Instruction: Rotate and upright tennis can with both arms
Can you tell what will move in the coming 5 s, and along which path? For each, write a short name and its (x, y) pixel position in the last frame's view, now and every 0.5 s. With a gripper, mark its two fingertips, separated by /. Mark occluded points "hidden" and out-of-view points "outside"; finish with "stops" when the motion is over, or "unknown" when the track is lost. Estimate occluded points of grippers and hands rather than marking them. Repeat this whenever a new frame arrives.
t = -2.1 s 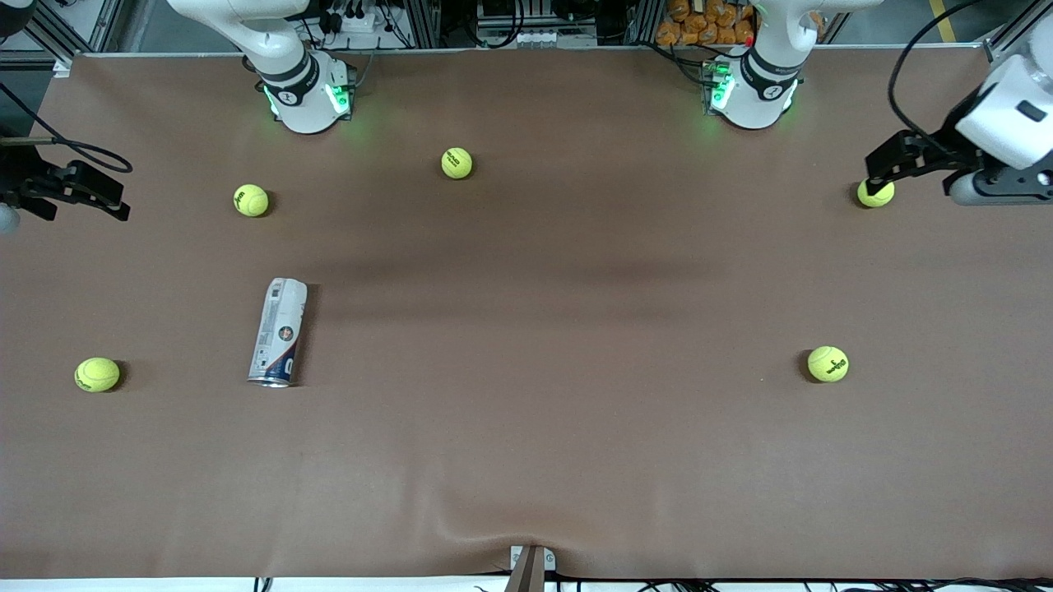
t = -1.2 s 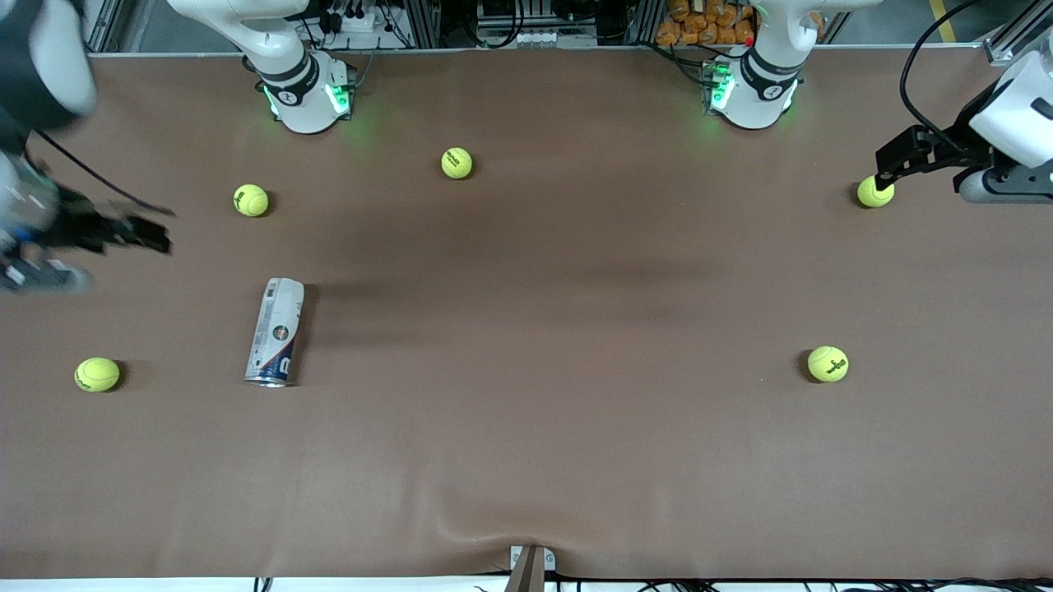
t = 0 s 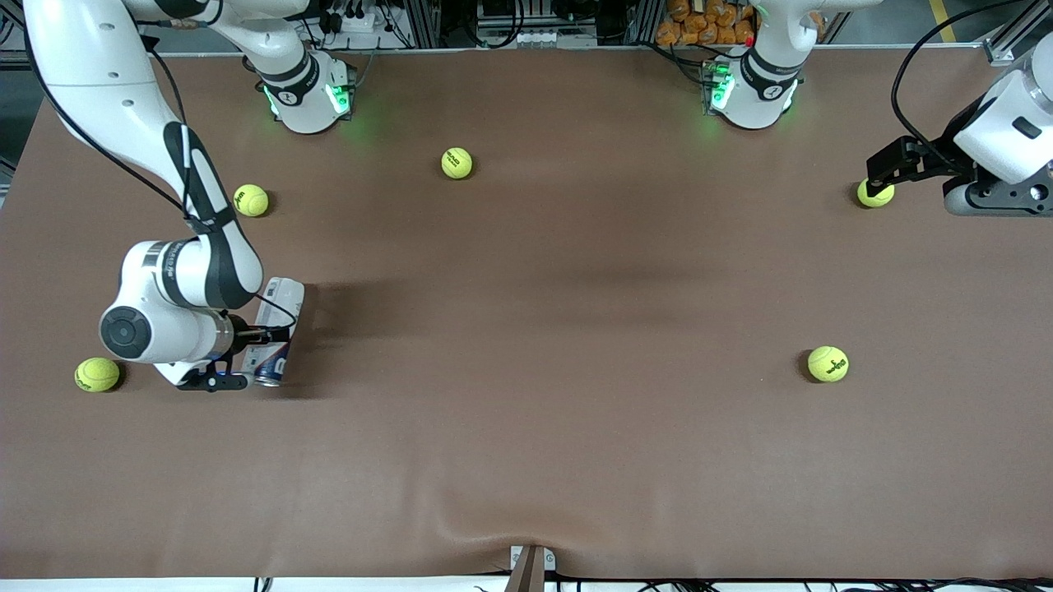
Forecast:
tennis ball can: (275, 332) (275, 332) (271, 336) (262, 344) (243, 348) (232, 362) (397, 354) (489, 324) (518, 319) (529, 324) (533, 332)
robot's left gripper: (871, 191)/(942, 193) (870, 193)/(940, 195) (870, 194)/(940, 195) (871, 194)/(941, 195) (870, 194)/(940, 195) (870, 195)/(940, 196) (872, 195)/(941, 196) (872, 195)/(941, 196) (869, 196)/(938, 197) (851, 212)/(917, 214) (839, 222)/(904, 224)
robot's right gripper: (240, 336)/(282, 335) (249, 332)/(291, 331) (256, 336)/(287, 336) (248, 350)/(279, 347) (230, 357)/(264, 349) (217, 376)/(252, 358) (377, 368)/(402, 340) (486, 346)/(496, 316) (525, 337)/(526, 309) (534, 349)/(534, 323) (539, 354)/(538, 325)

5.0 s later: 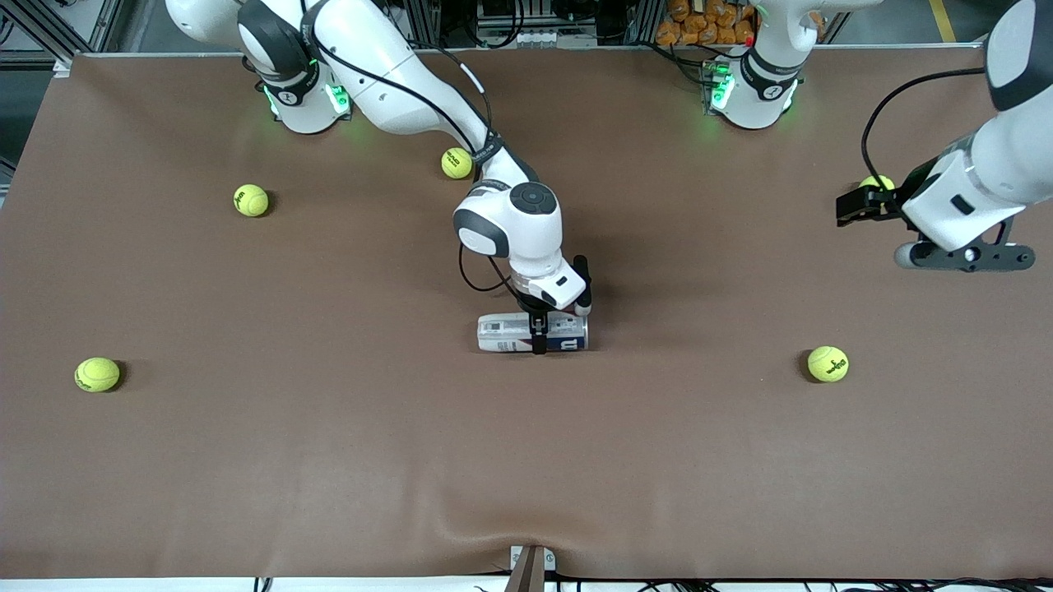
robot's left gripper: (841, 221)/(905, 223) (779, 254)/(836, 255) (725, 300)/(769, 294) (668, 336)/(696, 319) (627, 352)/(639, 335) (606, 352)/(613, 339) (589, 342)/(594, 332) (583, 328)/(587, 320) (575, 320)/(577, 315) (571, 328)/(571, 327) (570, 344)/(570, 343)
robot's right gripper: (539, 353)/(538, 325) (548, 353)/(545, 319) (562, 346)/(561, 310) (541, 334)/(556, 298) (428, 388)/(467, 352) (288, 392)/(341, 364) (195, 352)/(254, 332) (111, 296)/(173, 282) (79, 225)/(146, 215) (34, 205)/(104, 198) (22, 207)/(93, 203)

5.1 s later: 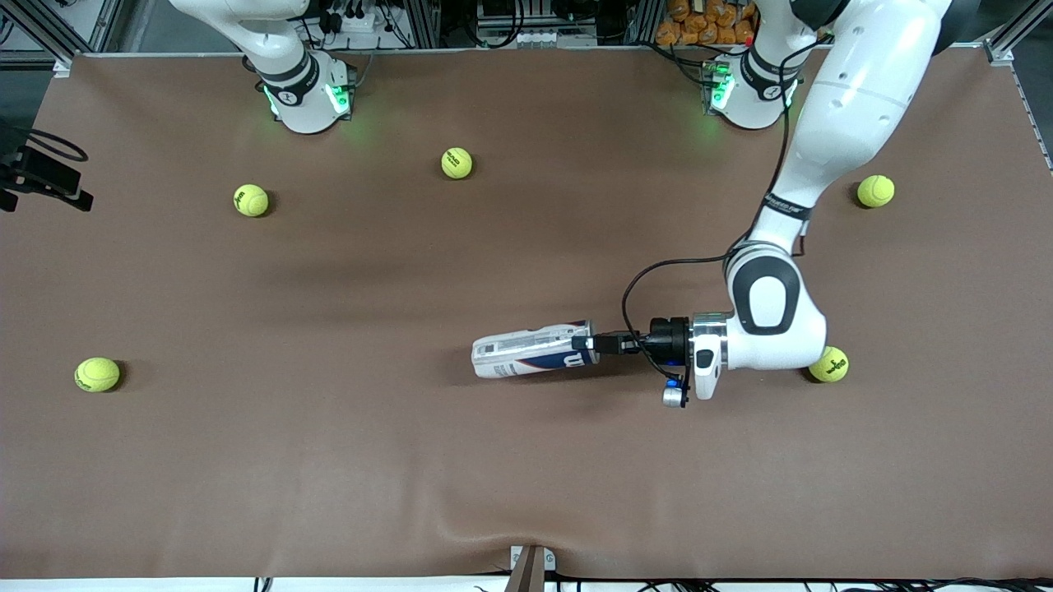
tennis ball can: (535, 350) (535, 328) (533, 316) (530, 305) (540, 289) hidden (548, 280) stops
robot's left gripper: (572, 343)/(573, 343) (559, 326)/(560, 326) (540, 313)/(542, 312) (526, 294)/(528, 293) (524, 280)/(526, 279) (517, 284)/(540, 271) (570, 287)/(616, 257) (730, 255)/(781, 218) (891, 231)/(956, 210) (871, 217)/(934, 202) (847, 214)/(909, 202)
robot's right gripper: (20, 205)/(90, 205) (25, 204)/(94, 208) (28, 205)/(97, 208) (53, 208)/(127, 209) (44, 208)/(117, 209) (33, 208)/(104, 212) (26, 208)/(94, 212) (34, 210)/(102, 213) stops

